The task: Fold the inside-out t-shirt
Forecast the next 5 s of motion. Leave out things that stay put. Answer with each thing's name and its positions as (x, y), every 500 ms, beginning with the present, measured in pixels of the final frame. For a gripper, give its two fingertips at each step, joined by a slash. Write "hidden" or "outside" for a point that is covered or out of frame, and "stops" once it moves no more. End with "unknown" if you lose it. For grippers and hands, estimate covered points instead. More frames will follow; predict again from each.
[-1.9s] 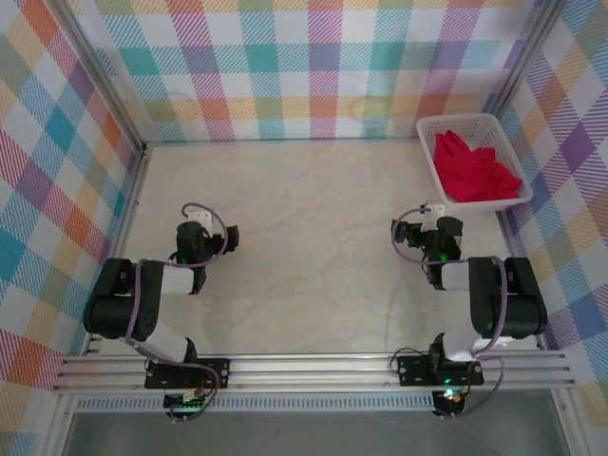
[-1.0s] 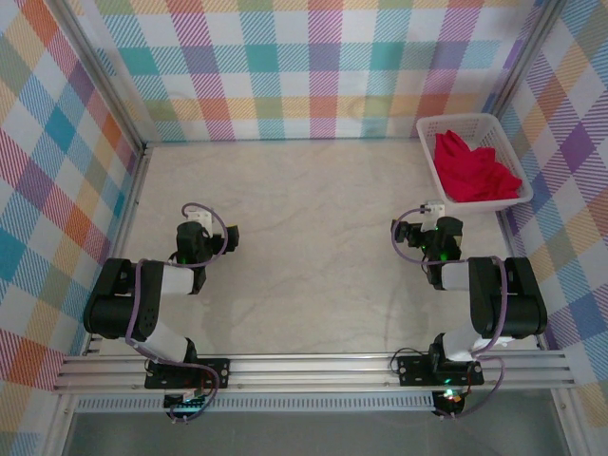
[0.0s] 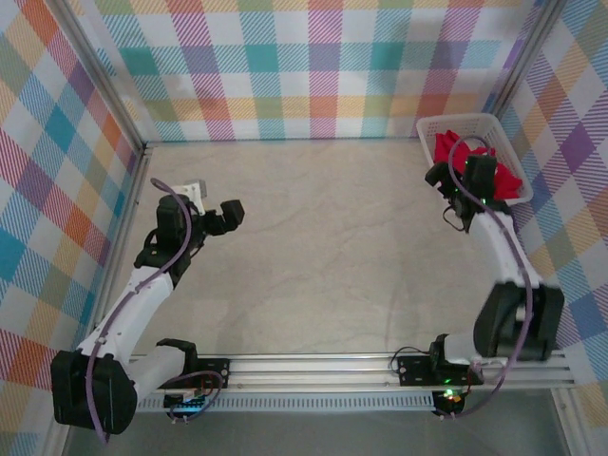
robot's left gripper: (206, 210)/(237, 204) (190, 227)/(219, 210) (193, 232)/(218, 214) (179, 230)/(203, 210) (183, 236)/(205, 216) (192, 236)/(215, 219) (220, 236)/(238, 223) (235, 237)/(251, 226) (244, 235)/(263, 222) (238, 234)/(258, 222) (238, 233)/(259, 222)
robot's right gripper: (437, 174)/(462, 196) (455, 165)/(470, 189) (458, 162)/(468, 183) (463, 173)/(463, 173) (467, 170)/(467, 171) (437, 171)/(437, 171) (425, 165)/(425, 165) (402, 170)/(402, 170) (413, 183)/(435, 204) (430, 173)/(448, 193) (438, 183)/(438, 183)

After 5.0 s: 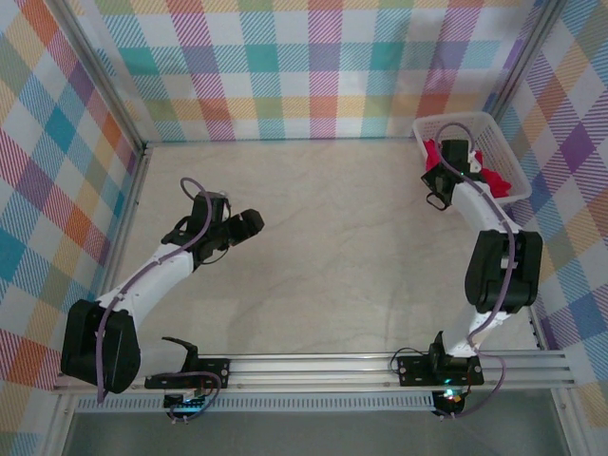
red t-shirt: (465, 175) (439, 182) (413, 189) (384, 204) (343, 253) (343, 253) (335, 246) (327, 235) (319, 234) (325, 250) (325, 250)
robot's left gripper: (238, 233)/(259, 222) (224, 236)/(250, 220) (231, 238)/(255, 225) (223, 238)/(247, 226) (257, 253)/(275, 247) (280, 262)/(292, 259) (277, 251)/(277, 251) (244, 208)/(244, 208) (229, 189)/(230, 189) (248, 215)/(270, 209) (214, 242)/(232, 233)
robot's right gripper: (438, 183)/(438, 183) (443, 166)/(443, 166) (442, 131)/(443, 131) (350, 134)/(350, 134) (322, 200)/(342, 208) (351, 263)/(372, 270) (356, 280)/(359, 281) (368, 210)/(368, 210) (379, 192)/(379, 192) (365, 207)/(384, 213) (288, 246)/(307, 248)

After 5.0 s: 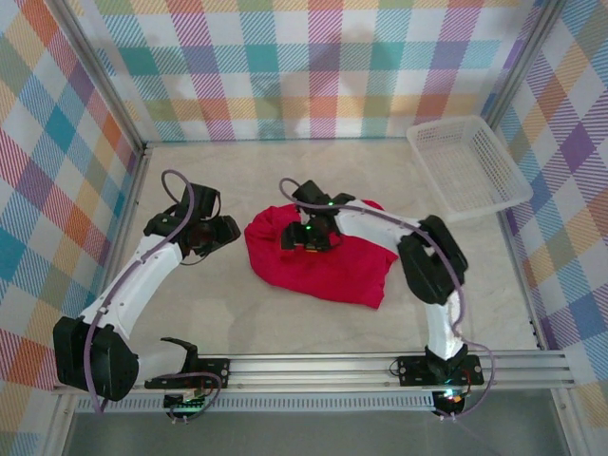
red t-shirt: (325, 250) (326, 250) (340, 257) (344, 258) (344, 258) (340, 253) (331, 248) (329, 247) (329, 247) (326, 245) (321, 242)
robot's left gripper: (214, 242)/(232, 233) (216, 240)/(231, 231) (226, 235)/(240, 227) (274, 235)/(292, 230) (315, 238)/(327, 237) (311, 227)/(311, 227) (264, 199)/(266, 199) (287, 222)/(306, 222) (313, 234)/(323, 233) (290, 209)/(290, 209) (268, 225)/(268, 225)
robot's right gripper: (287, 246)/(307, 248) (306, 218)/(307, 218) (427, 243)/(433, 247) (368, 252)/(382, 259) (363, 262)/(377, 268) (367, 259)/(368, 259) (353, 232)/(365, 236) (379, 248)/(397, 256) (377, 260)/(392, 268) (381, 250)/(387, 253) (372, 233)/(386, 239)

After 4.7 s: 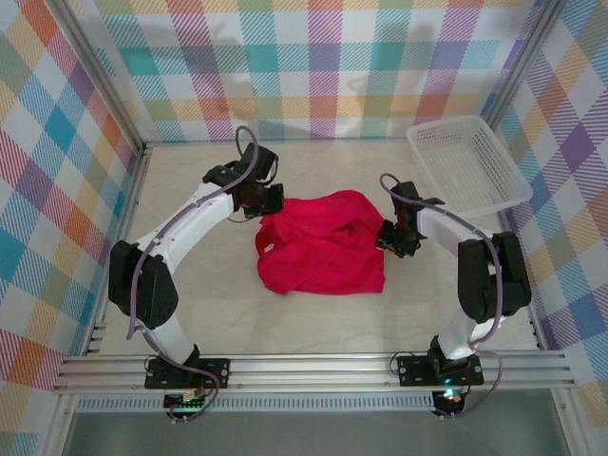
red t-shirt: (325, 244) (318, 240) (310, 236) (308, 223) (311, 200) (304, 239) (306, 236) (304, 233) (288, 231) (281, 236) (288, 247)
robot's left gripper: (276, 208)/(277, 208) (263, 222)/(263, 222) (215, 191)/(215, 191) (197, 182)/(198, 182) (127, 144)/(127, 144) (205, 139)/(220, 132) (208, 227)/(223, 218) (226, 260)/(235, 254) (208, 234)/(208, 234) (184, 243)/(195, 236) (253, 224)/(262, 220)
robot's right gripper: (381, 247)/(389, 251) (377, 232)/(378, 233) (391, 189)/(392, 189) (409, 178)/(409, 178) (462, 145)/(463, 145) (408, 155)/(428, 160) (372, 238)/(392, 243) (352, 263)/(368, 268) (350, 216)/(368, 220) (349, 218)/(364, 221) (362, 287)/(376, 290)

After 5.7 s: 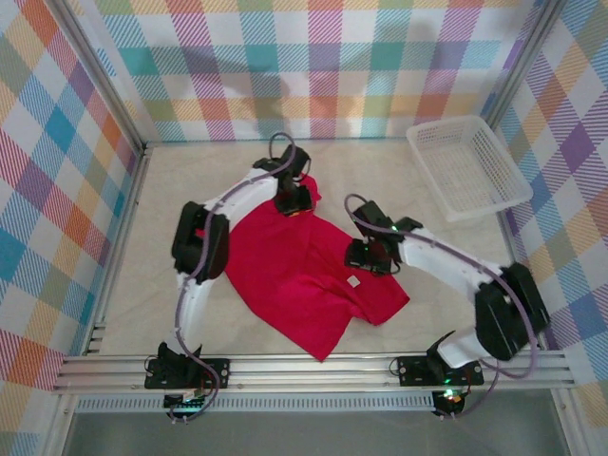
red t-shirt: (297, 264) (311, 264) (324, 263) (327, 263) (325, 244) (324, 239) stops
robot's left gripper: (297, 212)/(306, 209) (241, 233)/(250, 229) (306, 202)/(316, 198) (260, 223)/(271, 218) (261, 244)/(267, 239) (245, 230)/(253, 227) (237, 258)/(245, 255) stops
robot's right gripper: (351, 263)/(366, 266) (331, 260)/(345, 261) (341, 291)/(355, 294) (334, 260)/(347, 261) (339, 225)/(350, 228) (351, 252)/(357, 253) (344, 295)/(352, 297) (344, 298)/(351, 299) (346, 297)/(352, 298) (346, 295)/(351, 296) (349, 293)/(349, 293)

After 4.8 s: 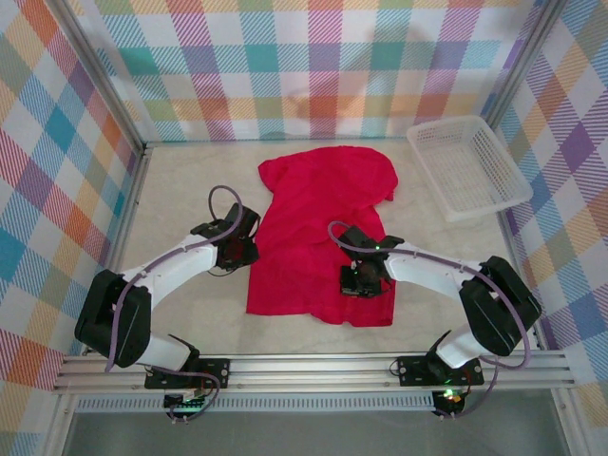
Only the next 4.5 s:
red t-shirt: (323, 236) (323, 235) (323, 234) (324, 232) (327, 231) (330, 227) (332, 224) (333, 222) (334, 214) (332, 197)
robot's left gripper: (241, 259)/(248, 256) (249, 255)/(261, 253) (303, 262)/(320, 270) (291, 266)/(316, 277) (297, 267)/(300, 269) (309, 245)/(309, 246) (329, 240)/(329, 240) (337, 232)/(338, 231) (363, 215)/(363, 214) (367, 197)/(367, 197)
robot's right gripper: (347, 293)/(348, 294) (343, 274)/(343, 274) (341, 256)/(341, 256) (346, 249)/(346, 249) (357, 241)/(357, 241) (373, 212)/(373, 212) (362, 226)/(372, 230) (340, 280)/(340, 280) (326, 208)/(331, 213) (297, 197)/(317, 214)

